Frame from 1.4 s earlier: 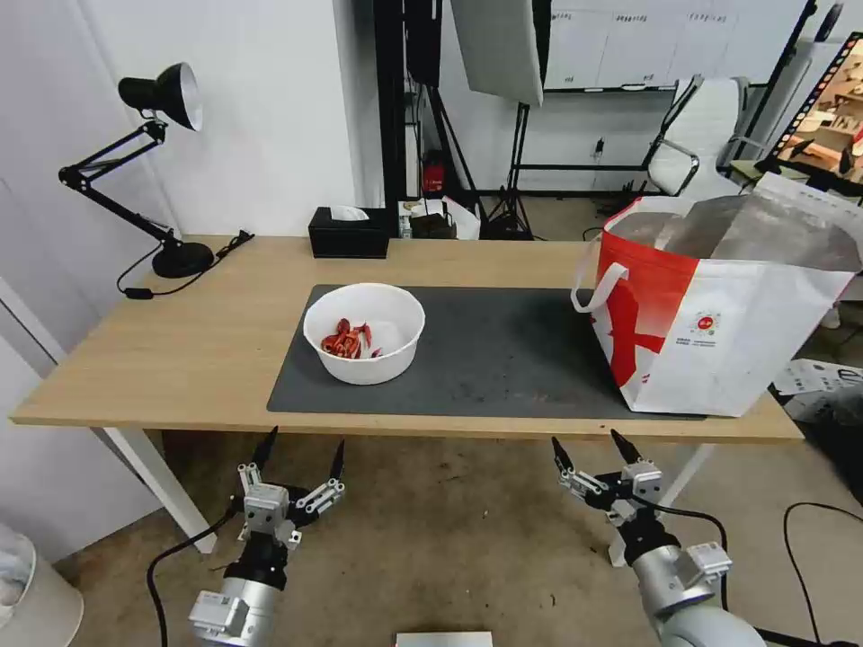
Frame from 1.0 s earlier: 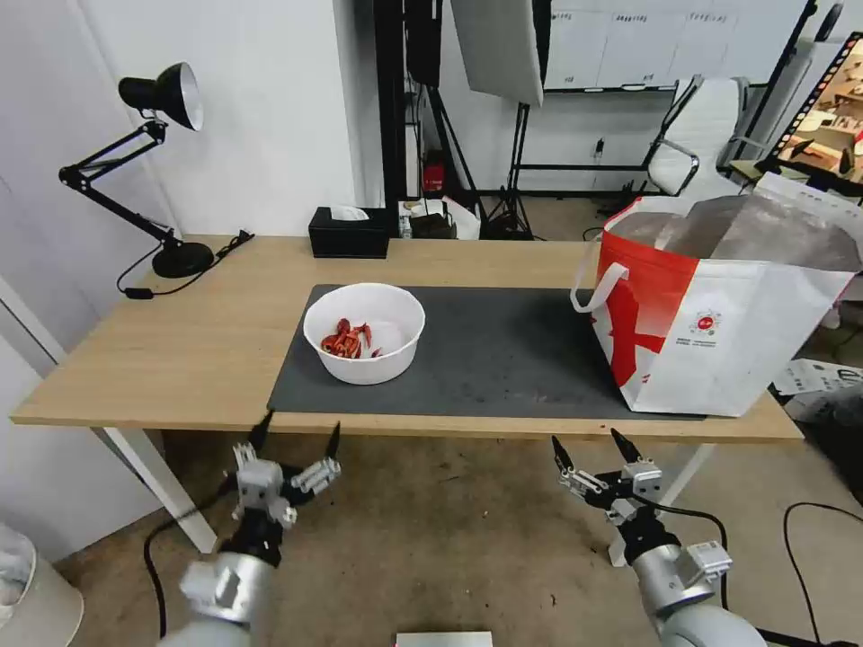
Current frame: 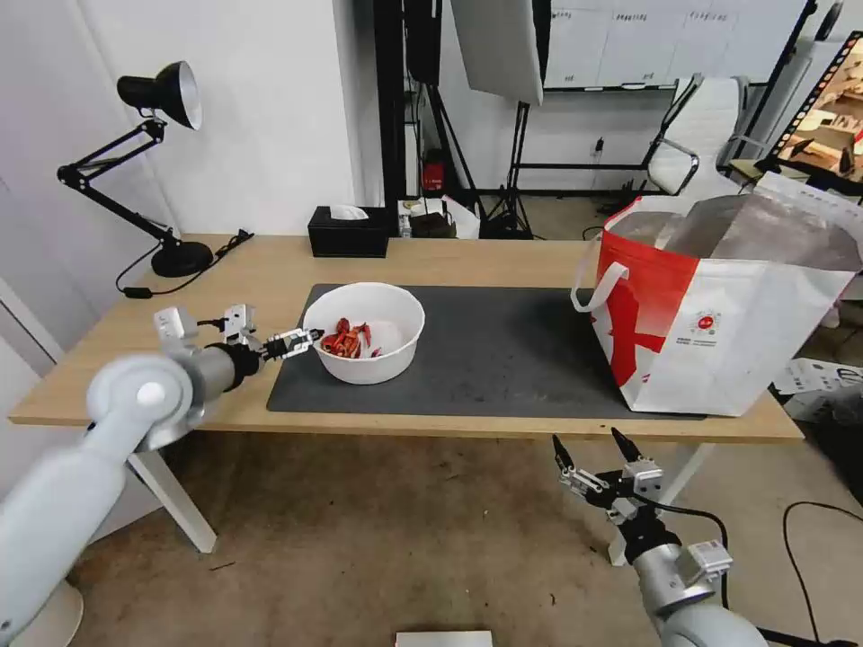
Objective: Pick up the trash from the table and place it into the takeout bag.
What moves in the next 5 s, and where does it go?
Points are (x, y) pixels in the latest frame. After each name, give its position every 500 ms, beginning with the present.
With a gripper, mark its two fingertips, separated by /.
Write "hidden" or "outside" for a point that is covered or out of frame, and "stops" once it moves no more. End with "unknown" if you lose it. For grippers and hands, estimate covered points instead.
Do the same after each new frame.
white plastic bowl with crayfish shells: (364, 333) (363, 333) (363, 333) (366, 324) (417, 262) (498, 213) (581, 196) (663, 179) (667, 177) (662, 171) (664, 178)
robot's left gripper: (277, 344)/(322, 330) (296, 344)/(336, 327) (308, 344)/(324, 337) (316, 339)/(316, 339) (349, 247)/(349, 247) (469, 161)/(469, 161) (596, 118)/(596, 118) (605, 149)/(605, 149) (594, 154)/(595, 154) (579, 142)/(579, 142) (584, 150)/(584, 150)

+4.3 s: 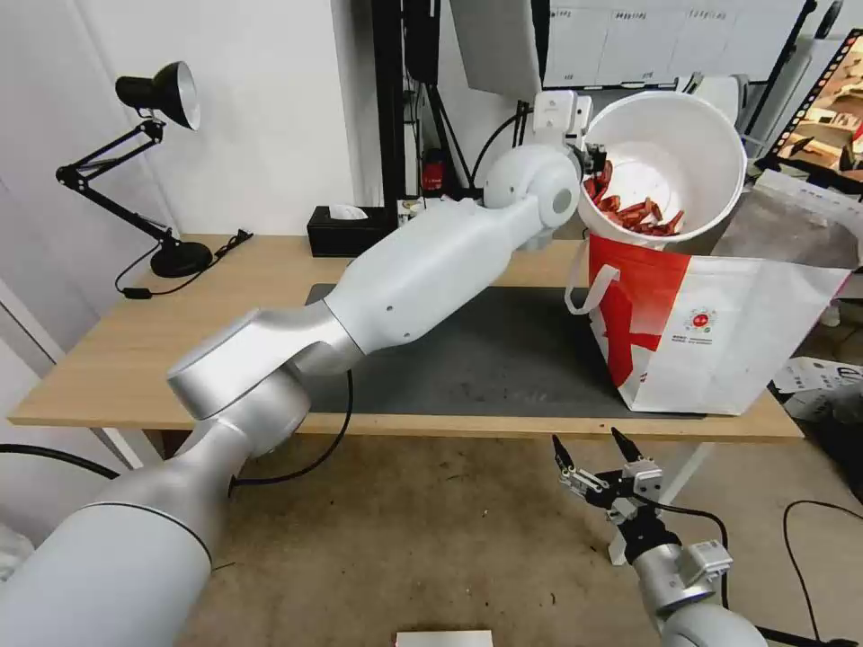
white plastic bowl with crayfish shells: (661, 168) (663, 175) (669, 187) (689, 209) (701, 216) hidden (660, 295) stops
robot's left gripper: (587, 147)/(587, 147) (572, 151)/(573, 151) (612, 149)/(613, 149) (634, 161)/(634, 161) (648, 181)/(649, 181) (633, 190)/(665, 207) (582, 191)/(643, 219) (430, 254)/(488, 272) (299, 334)/(361, 347) (235, 407)/(304, 404) (249, 417)/(317, 413)

